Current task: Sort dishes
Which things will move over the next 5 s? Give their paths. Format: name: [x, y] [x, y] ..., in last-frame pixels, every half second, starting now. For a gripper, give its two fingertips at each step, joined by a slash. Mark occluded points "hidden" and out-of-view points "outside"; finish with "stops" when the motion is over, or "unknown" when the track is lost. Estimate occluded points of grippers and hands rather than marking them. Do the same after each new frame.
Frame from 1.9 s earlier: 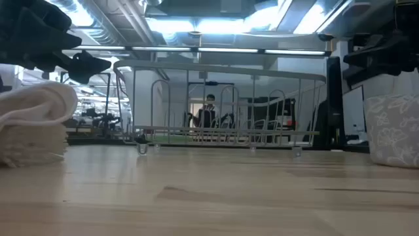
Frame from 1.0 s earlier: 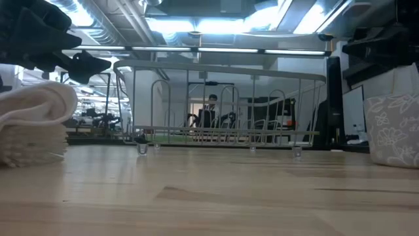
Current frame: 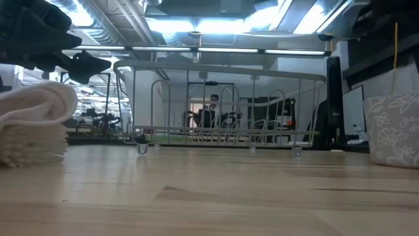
robot's left gripper: [111, 67]/[83, 47] [111, 67]/[83, 47] [111, 67]/[83, 47] [111, 67]/[83, 47] [111, 67]/[83, 47] [111, 67]/[83, 47] [111, 67]/[83, 47] [111, 67]/[83, 47] [111, 67]/[83, 48] [111, 69]/[84, 45] [114, 38]/[87, 2]
robot's right gripper: outside outside outside outside outside outside outside outside outside [375, 29]/[373, 29] outside

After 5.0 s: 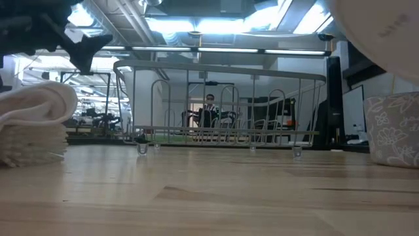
white plate: [395, 17] [377, 12] [360, 9] [347, 8] [257, 8] [208, 8] [205, 10] [206, 13] [208, 14] [207, 13] [213, 16]
robot's left gripper: [114, 38]/[87, 2] [115, 37]/[89, 3] [119, 46]/[102, 12] [120, 53]/[113, 22] [121, 13]/outside outside outside outside outside [181, 7]/outside [181, 9]/outside

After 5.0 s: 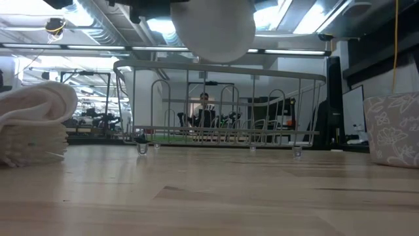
white plate: [213, 16] [212, 15] [211, 13] [211, 14] [211, 15] [215, 17] [228, 29] [225, 50] [215, 53] [206, 55] [203, 64]
robot's left gripper: [181, 9]/outside [184, 8]/[185, 7] [184, 9]/[184, 9] [184, 9]/[185, 9] [184, 10]/[184, 10] outside [210, 17]/[210, 17] [211, 30]/[211, 30] [205, 34]/[205, 34] [197, 39]/[197, 39] [207, 55]/[207, 55]
robot's right gripper: outside outside outside outside outside outside outside outside outside [282, 11]/[276, 8] [279, 22]/[273, 18]

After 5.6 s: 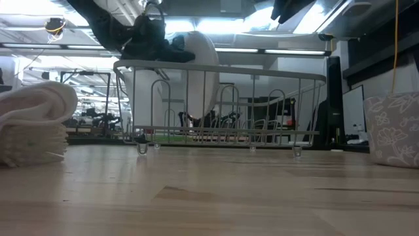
white plate: [199, 75] [198, 71] [200, 70] [202, 69] [203, 67] [204, 71] [207, 87] [210, 97] [214, 103] [221, 108] [221, 108]
wire dish rack: [219, 106] [219, 106] [219, 106] [219, 106] [219, 106] [219, 106] [219, 106] [224, 106] [231, 105] [238, 104] [238, 104]
robot's left gripper: [197, 57]/[197, 57] [196, 49]/[196, 50] [197, 51]/[196, 51] [206, 26]/[206, 26] [202, 49]/[202, 49] [210, 54]/[209, 54] [212, 70]/[212, 70] [212, 75]/[211, 76] [220, 84]/[219, 85] [223, 93]/[218, 95] [223, 77]/[217, 80]
robot's right gripper: [280, 22]/[273, 18] [274, 19]/[268, 15] stops

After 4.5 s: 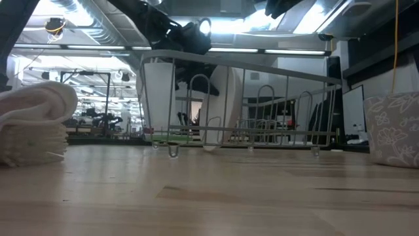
white plate: [221, 108] [221, 108] [221, 108] [221, 108] [221, 108] [221, 108] [221, 108] [221, 108] [217, 108] [213, 109] [212, 109]
wire dish rack: [238, 104] [238, 104] [238, 104] [238, 104] [238, 104] [238, 104] [238, 104] [237, 104] [232, 105] [228, 106] [226, 106]
robot's left gripper: [223, 93]/[218, 95] [223, 77]/[217, 80] [214, 65]/[208, 67] outside outside outside outside outside [355, 126]/[353, 133] [301, 159]/[299, 161] [315, 152]/[315, 152]
robot's right gripper: [272, 17]/[266, 14] [273, 17]/[267, 15] [277, 17]/[269, 15] outside/[289, 1] outside outside outside outside/[334, 1] outside outside outside

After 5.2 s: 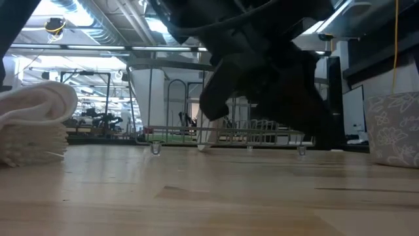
robot's left gripper: [336, 136]/[335, 137] [356, 123]/[355, 124] [302, 102]/[300, 103] [274, 9]/[271, 8] outside outside outside outside [395, 42]/[384, 44] [417, 108]/[407, 118] [403, 125]/[397, 131]
robot's right gripper: outside outside [401, 149]/[359, 143] [279, 97]/[262, 98] [349, 37]/[324, 34] outside outside outside outside outside outside

